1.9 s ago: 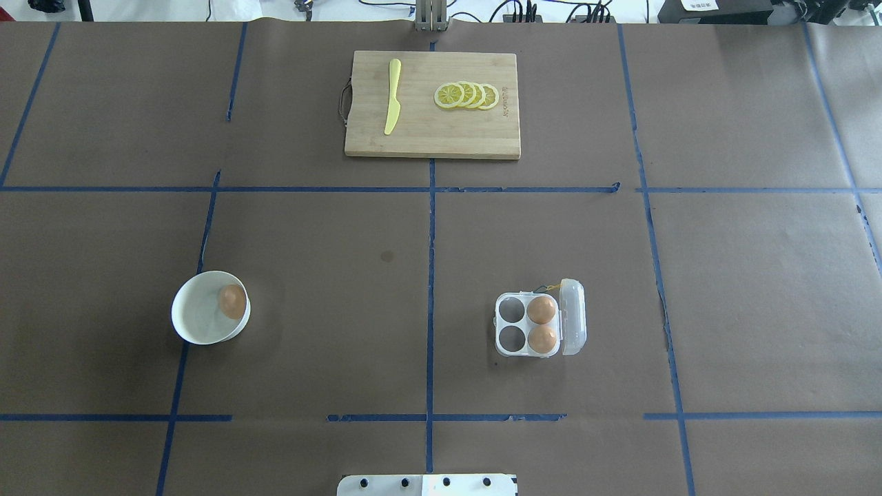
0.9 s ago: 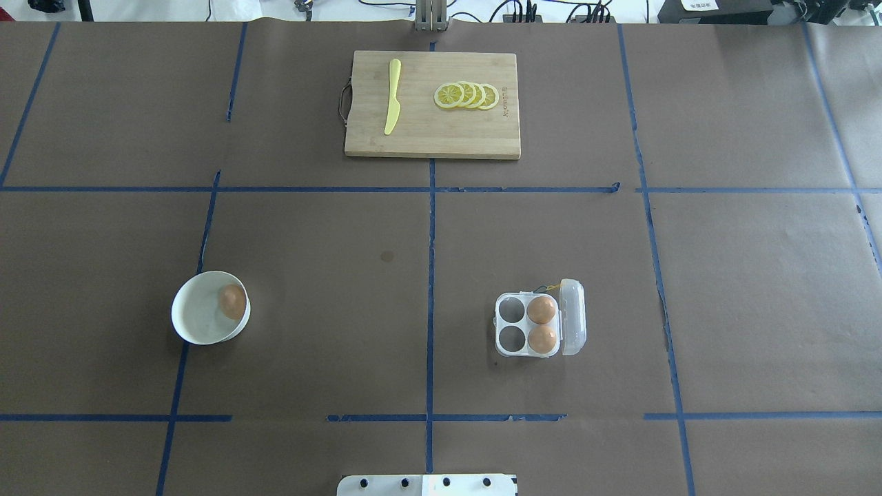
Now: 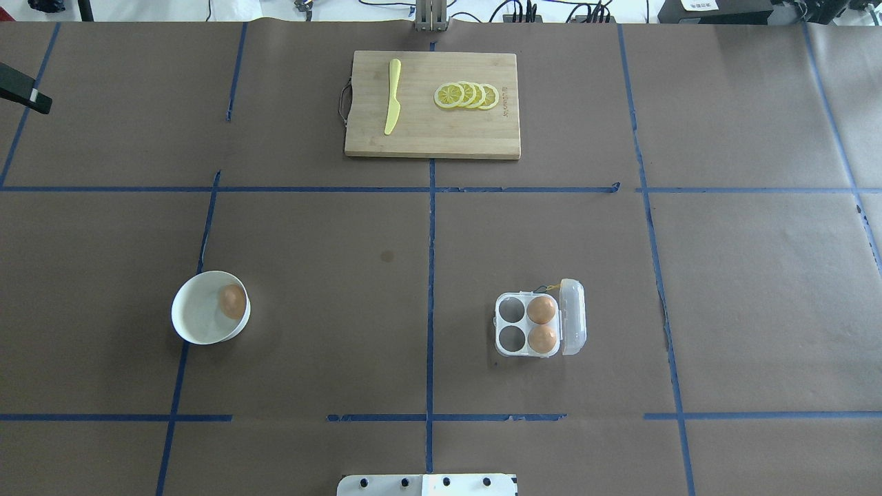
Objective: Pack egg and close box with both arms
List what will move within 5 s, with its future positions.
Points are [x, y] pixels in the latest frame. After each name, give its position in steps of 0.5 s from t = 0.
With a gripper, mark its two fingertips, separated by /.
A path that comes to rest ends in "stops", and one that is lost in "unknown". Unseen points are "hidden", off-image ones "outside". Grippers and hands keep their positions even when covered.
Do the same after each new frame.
brown egg: [233, 300] [233, 300] [233, 300] [233, 300] [233, 300] [233, 300] [223, 307] [210, 316] stops
robot's left gripper: outside/[45, 108] [75, 191]/[135, 186] [149, 267]/[205, 251] [175, 295]/[226, 279] [184, 305]/[231, 290] [188, 311]/[233, 297] [190, 314]/[233, 301] [191, 314]/[235, 301] [189, 315]/[232, 302] stops

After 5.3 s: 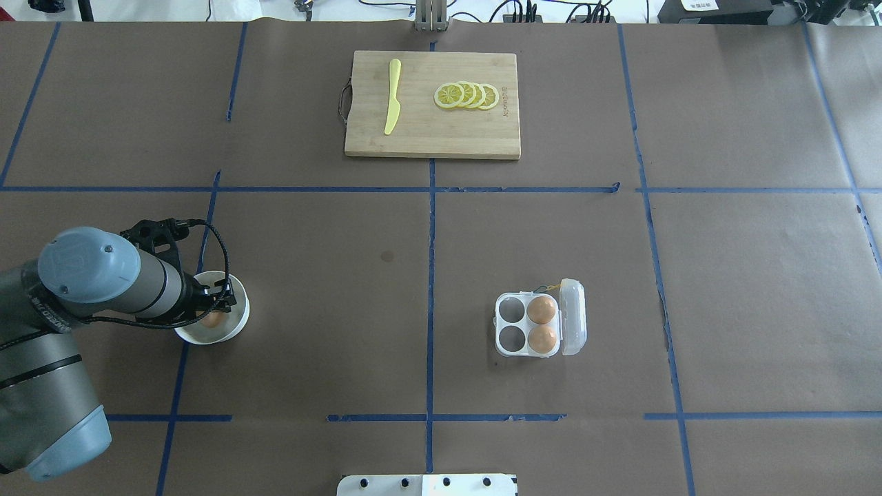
brown egg: [212, 316] [212, 314] [216, 309] [304, 284] [392, 259] [466, 249] [499, 275] [515, 289] [518, 296] [515, 302] [513, 309]
robot's left gripper: [193, 316]/[228, 306] [200, 313]/[227, 305] [193, 311]/[221, 303] [243, 281]/[270, 273] [376, 249]/[402, 242] [464, 256]/[489, 252] [491, 280]/[516, 281] [509, 294]/[535, 298] [511, 293]/[536, 297] [499, 284]/[550, 290] [478, 252]/[532, 256]

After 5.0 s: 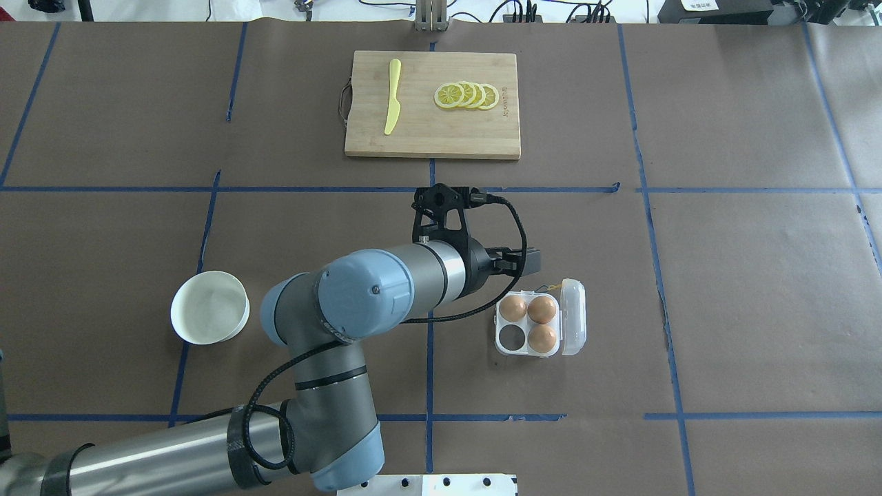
robot's left gripper: [478, 252]/[531, 256] [415, 213]/[472, 222] [311, 142]/[371, 158] [250, 82]/[314, 99] [235, 62]/[302, 78] [226, 54]/[293, 70] [203, 75]/[268, 91] [91, 85]/[152, 111] outside outside outside
robot's right gripper: outside [819, 179]/[869, 190] [715, 222]/[755, 236] [673, 294]/[676, 295] [610, 320]/[610, 320] [507, 320]/[507, 320] [413, 310]/[419, 312] [354, 280]/[407, 294] [415, 220]/[479, 231] [591, 161]/[653, 156] [811, 149]/[868, 135]

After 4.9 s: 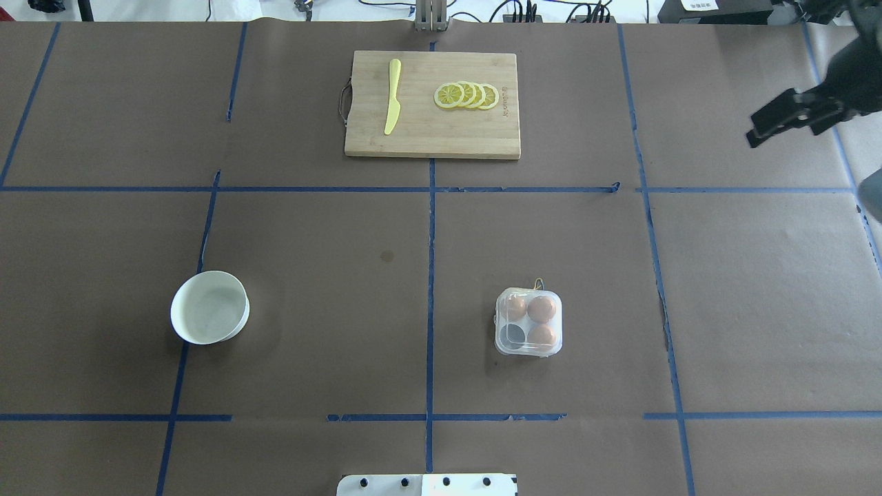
robot's right gripper: [751, 143]/[809, 131] outside outside outside outside outside outside stops

